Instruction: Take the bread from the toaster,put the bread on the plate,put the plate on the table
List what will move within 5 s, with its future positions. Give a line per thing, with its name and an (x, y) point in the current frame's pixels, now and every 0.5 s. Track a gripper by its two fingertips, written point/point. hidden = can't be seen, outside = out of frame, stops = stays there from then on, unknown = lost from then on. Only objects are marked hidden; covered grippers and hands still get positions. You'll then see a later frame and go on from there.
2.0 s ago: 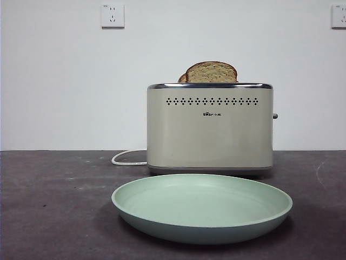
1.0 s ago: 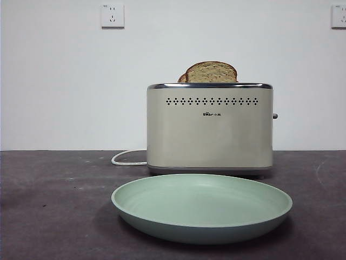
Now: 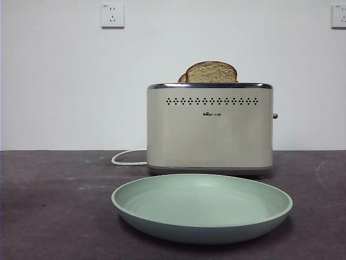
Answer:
large slice of bread: (212, 96) (212, 96) (212, 96) (212, 96) (212, 96) (212, 96) (212, 96) (212, 96) (215, 89) (217, 54) hidden
left gripper: outside outside outside outside (135, 4)/(157, 0) (175, 45)/(200, 33) (189, 68)/(210, 62) (196, 72)/(203, 71) (200, 66)/(203, 66) (202, 30)/(205, 29) outside

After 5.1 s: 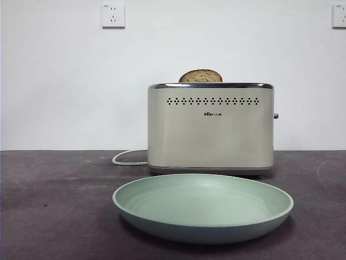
large slice of bread: hidden hidden hidden hidden (60, 21) (64, 18) (96, 15) (154, 30) (174, 62) (177, 71) (213, 87)
light green plate: (202, 208) (202, 208) (202, 208) (202, 208) (202, 208) (200, 207) (193, 173) (181, 103) (165, 80) (168, 77) (209, 92)
left gripper: outside outside outside outside outside outside outside outside (133, 37)/(140, 33) (119, 40)/(124, 41) outside
right gripper: outside (304, 47)/(345, 80) (271, 106)/(322, 136) (252, 145)/(297, 170) (245, 178)/(281, 189) (248, 193)/(271, 192) (249, 160)/(257, 158) (243, 95)/(251, 94) (235, 72)/(244, 74) (236, 73)/(246, 75) (267, 86)/(276, 86)

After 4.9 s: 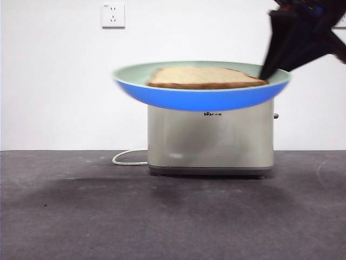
large slice of bread: (205, 80) (262, 137) (243, 192) (234, 199) stops
light green plate: (202, 85) (259, 142) (239, 195) (230, 203) stops
right gripper: (261, 80)/(270, 80) (310, 131)/(318, 131) (291, 184)/(299, 183) (277, 193)/(293, 195) (270, 151)/(313, 167) outside outside outside outside outside outside

